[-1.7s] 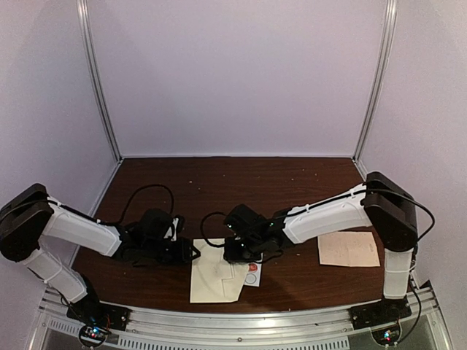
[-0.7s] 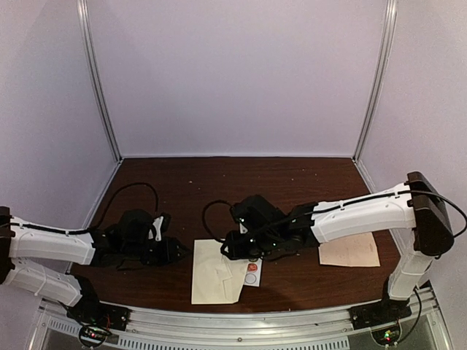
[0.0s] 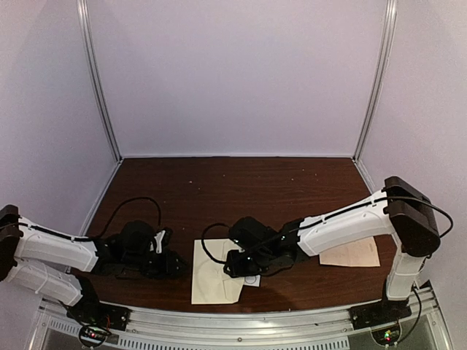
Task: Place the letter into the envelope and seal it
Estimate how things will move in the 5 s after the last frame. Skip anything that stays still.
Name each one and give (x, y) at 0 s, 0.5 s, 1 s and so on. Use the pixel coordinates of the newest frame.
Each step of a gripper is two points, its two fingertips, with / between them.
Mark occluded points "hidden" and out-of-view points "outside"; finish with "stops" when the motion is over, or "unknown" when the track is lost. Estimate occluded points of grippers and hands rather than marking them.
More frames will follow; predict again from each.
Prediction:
pink and cream letter sheet: (348, 249) (348, 249) (348, 249) (348, 249) (348, 249) (348, 249) (348, 249) (348, 249) (348, 249) (342, 249) (312, 249)
robot's left gripper: (184, 270)/(190, 268) (189, 275)/(194, 274) (197, 275)/(200, 275) (197, 275)/(200, 275) (190, 266)/(196, 264) (195, 267)/(202, 265) (197, 267)/(204, 265) (173, 217)/(192, 211) (165, 231)/(186, 225) stops
robot's right gripper: (225, 270)/(234, 269) (224, 273)/(233, 273) (221, 275)/(229, 274) (220, 274)/(227, 274) (226, 259)/(236, 259) (222, 263)/(231, 264) (217, 263)/(226, 263) (248, 219)/(272, 219) (319, 236)/(344, 241) (310, 247)/(333, 252) (277, 251)/(300, 254)

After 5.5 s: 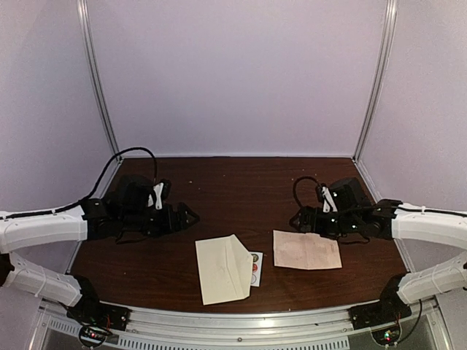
pink and cream letter sheet: (306, 250) (307, 250) (307, 250) (307, 250) (307, 250) (306, 246) (301, 225) (289, 179) (286, 180) (288, 186) (292, 188)
robot's left gripper: (178, 226)/(199, 219) (197, 233)/(219, 228) (208, 230)/(227, 226) (258, 237)/(273, 234) (269, 250)/(283, 247) (278, 255)/(285, 253) (287, 224)/(287, 224) (266, 188)/(266, 188) (259, 190)/(259, 190) (259, 195)/(259, 195) (251, 189)/(256, 193)
robot's right gripper: (291, 222)/(314, 228) (331, 231)/(349, 240) (328, 238)/(343, 247) (326, 241)/(339, 250) (325, 241)/(338, 250) (324, 241)/(337, 251) (328, 219)/(342, 231) (326, 194)/(327, 203) (315, 194)/(309, 198) (316, 189)/(312, 191) (316, 189)/(316, 189)

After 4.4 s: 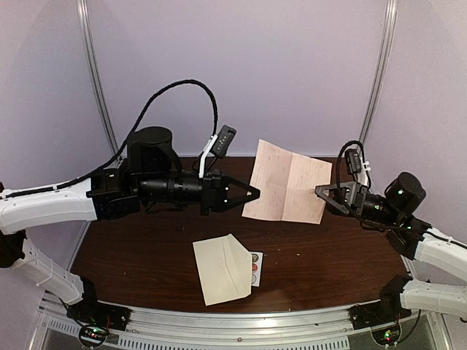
pink and cream letter sheet: (287, 185) (291, 187) (288, 188) (263, 197) (253, 190) (267, 190) (273, 195) (277, 195) (279, 193) (275, 186) (274, 185)
robot's left gripper: (259, 194)/(259, 194) (259, 194)/(259, 194) (202, 159)/(213, 156) (189, 183)/(203, 175) (229, 195)/(237, 197) (244, 191)/(246, 197) (255, 195)/(257, 199) (256, 196)/(256, 197) (256, 197)/(256, 197) (250, 190)/(250, 190) (251, 191)/(251, 191)
robot's right gripper: (316, 189)/(311, 192) (316, 190)/(315, 190) (314, 191)/(314, 191) (294, 192)/(294, 192) (285, 186)/(285, 186) (282, 185)/(282, 185) (278, 190)/(278, 190) (278, 190)/(278, 190) (289, 183)/(286, 183) (318, 168)/(309, 169) (291, 191)/(284, 188)

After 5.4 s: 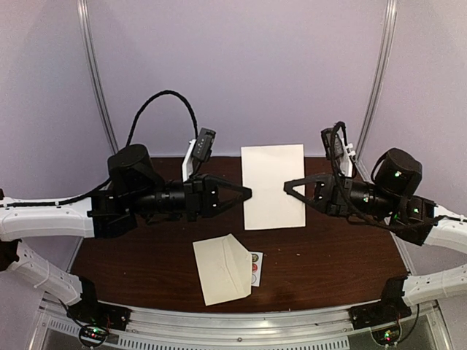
pink and cream letter sheet: (274, 187) (276, 182) (271, 176) (271, 173) (269, 196) (269, 211) (266, 222) (264, 231) (261, 232) (255, 233) (254, 206)
robot's left gripper: (251, 192)/(251, 193) (255, 198)/(255, 199) (251, 190)/(251, 190) (237, 186)/(243, 190) (230, 170)/(243, 178) (256, 204)/(266, 216) (258, 208)/(267, 221) (263, 215)/(270, 229) (267, 225)/(269, 229) (265, 229)/(265, 229) (257, 195)/(257, 195)
robot's right gripper: (285, 185)/(285, 185) (287, 180)/(287, 180) (291, 189)/(289, 188) (286, 193)/(286, 193) (282, 214)/(282, 214) (279, 220)/(279, 220) (275, 228)/(275, 228) (275, 237)/(275, 237) (276, 234)/(276, 234) (275, 232)/(277, 227) (291, 193)/(297, 193)

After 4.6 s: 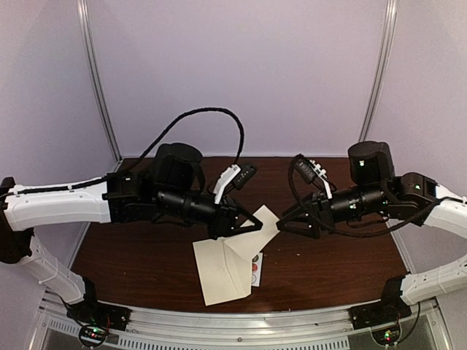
pink and cream letter sheet: (253, 233) (255, 196) (255, 190) (255, 189) (254, 189) (269, 200) (257, 243) (251, 261) (248, 266) (245, 269) (243, 272)
robot's left gripper: (261, 226)/(261, 226) (256, 187)/(256, 187) (255, 180)/(255, 180) (254, 179)/(254, 179) (253, 179)/(253, 179) (220, 211)/(230, 210) (192, 262)/(203, 258) (194, 276)/(204, 272) (196, 280)/(204, 277) (197, 281)/(203, 279) (200, 282)/(204, 281)
robot's right gripper: (278, 225)/(283, 216) (280, 190)/(287, 194) (265, 190)/(268, 192) (264, 188)/(265, 190) (262, 189)/(262, 189) (279, 197)/(279, 197) (260, 243)/(260, 243) (255, 259)/(255, 259) (252, 264)/(252, 264) (250, 267)/(250, 267) (248, 273)/(248, 273)

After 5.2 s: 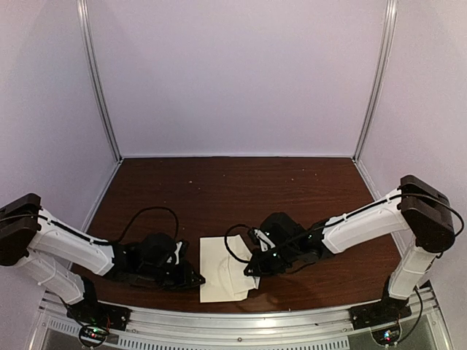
pink and cream letter sheet: (242, 273) (236, 273) (232, 273) (229, 273) (229, 273) (229, 273) (226, 273) (224, 273) (223, 273) stops
robot's left gripper: (200, 282)/(205, 281) (202, 283)/(207, 282) (204, 284)/(208, 282) (202, 274)/(206, 273) (199, 278)/(205, 276) (200, 283)/(205, 281) (203, 285)/(205, 284) (204, 285)/(206, 284) (199, 279)/(203, 278) (200, 269)/(204, 267) (205, 272)/(209, 270)
robot's right gripper: (245, 273)/(245, 273) (237, 279)/(237, 279) (234, 280)/(234, 280) (233, 272)/(242, 272) (235, 273)/(245, 273) (233, 283)/(243, 283) (231, 285)/(241, 285) (226, 284)/(234, 284) (226, 274)/(237, 274) (230, 272)/(241, 272) (220, 271)/(231, 271)

